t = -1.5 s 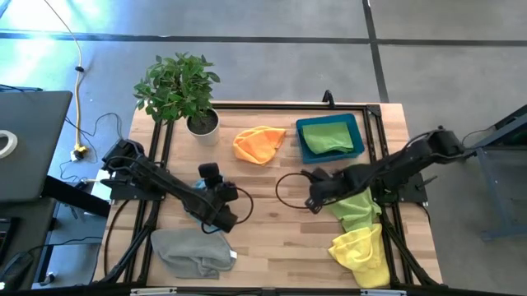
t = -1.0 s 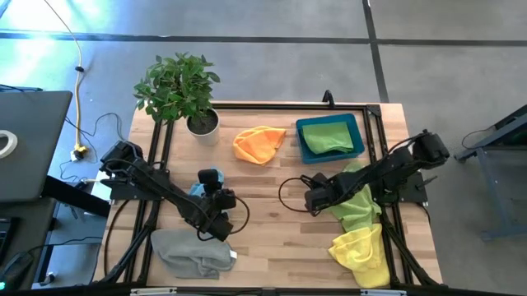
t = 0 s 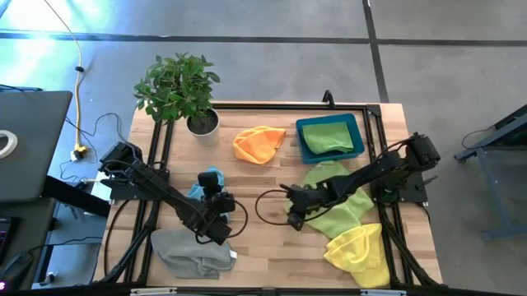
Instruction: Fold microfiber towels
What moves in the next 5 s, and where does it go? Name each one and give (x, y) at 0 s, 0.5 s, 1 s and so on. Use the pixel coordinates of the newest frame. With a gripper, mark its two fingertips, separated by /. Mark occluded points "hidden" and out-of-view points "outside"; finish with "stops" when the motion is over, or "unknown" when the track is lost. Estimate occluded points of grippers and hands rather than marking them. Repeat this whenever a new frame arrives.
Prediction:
light green microfiber towel: (329, 198) (327, 199) (325, 199) (323, 200) (323, 200) (310, 201) (300, 201) (300, 201) (291, 197) (281, 191) (275, 188)
robot's left gripper: (223, 186)/(224, 192) (223, 186)/(224, 191) (223, 186)/(224, 192) (223, 187)/(224, 192) (223, 186)/(224, 192) (223, 187)/(224, 192) (223, 188)/(224, 194) (227, 191)/(228, 197) (227, 195)/(228, 200) (226, 199)/(227, 204) (233, 209)/(233, 215)
robot's right gripper: (288, 215)/(291, 210) (318, 199)/(322, 195) (293, 201)/(296, 196) (296, 201)/(299, 196) (317, 203)/(320, 198) (289, 205)/(291, 200) (275, 200)/(276, 195) (299, 208)/(302, 204) (287, 210)/(290, 206) (263, 190)/(266, 187) (282, 198)/(284, 194)

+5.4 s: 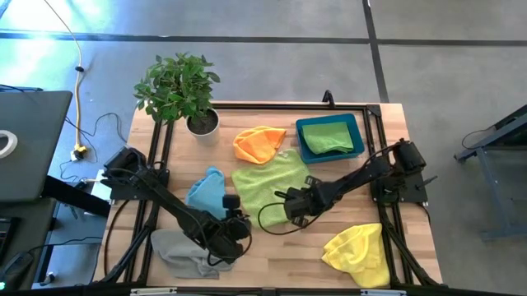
light green microfiber towel: (273, 187) (273, 187) (272, 188) (271, 190) (270, 192) (269, 194) (269, 194) (269, 194) (270, 197) (267, 201) (266, 201)
robot's left gripper: (250, 216)/(250, 222) (255, 217)/(256, 223) (252, 202)/(252, 207) (240, 209)/(240, 214) (242, 232)/(241, 238) (243, 231)/(242, 237) (244, 231)/(243, 236) (245, 230)/(245, 235) (249, 232)/(248, 238) (265, 233)/(264, 240) (266, 229)/(266, 235)
robot's right gripper: (298, 203)/(300, 198) (294, 205)/(297, 200) (291, 208)/(294, 203) (293, 211)/(295, 207) (291, 209)/(293, 204) (305, 210)/(306, 205) (318, 211)/(318, 206) (311, 208)/(312, 206) (311, 220)/(311, 220) (294, 219)/(294, 219) (288, 212)/(288, 212)

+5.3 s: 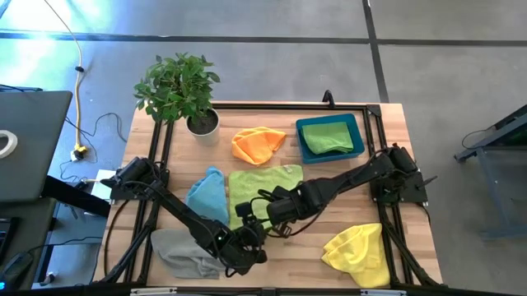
robot's left gripper: (271, 219)/(273, 225) (278, 216)/(280, 222) (272, 215)/(274, 221) (251, 222)/(252, 228) (233, 207)/(235, 212) (226, 221)/(227, 226) (255, 237)/(256, 243) (270, 221)/(271, 231) (273, 212)/(273, 223) (246, 205)/(248, 215) (235, 212)/(236, 222)
robot's right gripper: (285, 212)/(285, 212) (286, 212)/(286, 212) (287, 214)/(287, 214) (287, 213)/(287, 212) (287, 212)/(287, 212) (294, 208)/(294, 208) stops

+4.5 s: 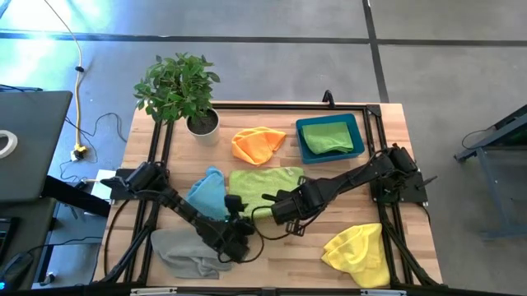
robot's left gripper: (246, 205)/(248, 215) (235, 212)/(236, 222) (233, 215)/(234, 225) (226, 223)/(226, 232) (235, 234)/(233, 244) (237, 226)/(235, 237) (216, 240)/(213, 251) (228, 238)/(226, 248) (233, 229)/(232, 239) (232, 226)/(231, 234) (231, 235)/(231, 236)
robot's right gripper: (296, 207)/(296, 207) (296, 207)/(296, 207) (293, 204)/(293, 204) (292, 197)/(292, 197) stops

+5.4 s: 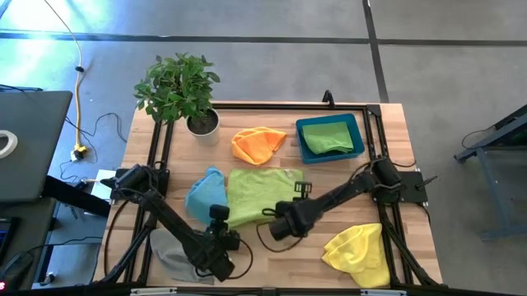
light green microfiber towel: (265, 197) (265, 188) (260, 165) (264, 161) (265, 175) (264, 194) (264, 207) (265, 208) (266, 203) stops
robot's left gripper: (225, 222)/(225, 222) (234, 190)/(234, 190) (238, 144)/(238, 144) (236, 156)/(236, 156) (240, 213)/(240, 213) (238, 230)/(238, 230) (243, 253)/(243, 253) (240, 216)/(240, 216) (236, 202)/(236, 202) (233, 194)/(233, 194) (233, 192)/(233, 192)
robot's right gripper: (300, 203)/(300, 203) (307, 184)/(307, 184) (312, 142)/(312, 142) (308, 143)/(308, 143) (299, 191)/(299, 191) (299, 205)/(299, 205) (301, 237)/(301, 237) (298, 201)/(298, 201) (294, 183)/(294, 183) (293, 176)/(294, 174) (290, 189)/(290, 182)

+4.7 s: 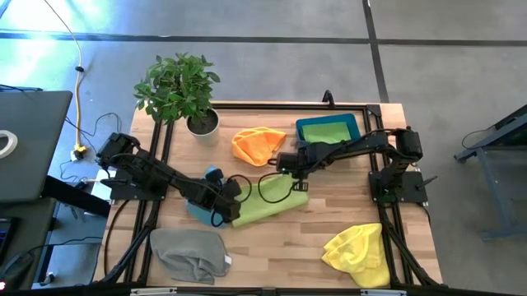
light green microfiber towel: (268, 199) (266, 200) (271, 198) (284, 196) (285, 194) (286, 192) (287, 193) (287, 192) (287, 191) (289, 190) (291, 190)
robot's left gripper: (233, 193)/(233, 193) (233, 190)/(233, 192) (238, 195)/(239, 203) (241, 196)/(242, 204) (244, 192)/(245, 200) (247, 194)/(247, 201) (246, 196)/(246, 203) (246, 196)/(246, 203) (245, 192)/(245, 197) (236, 191)/(237, 196) (232, 194)/(233, 199)
robot's right gripper: (296, 171)/(297, 165) (292, 191)/(292, 184) (300, 190)/(300, 184) (307, 188)/(309, 181) (314, 193)/(319, 189) (318, 183)/(323, 179) (317, 186)/(322, 183) (314, 186)/(318, 183) (315, 184)/(315, 184) (325, 178)/(325, 178) (306, 185)/(306, 185)

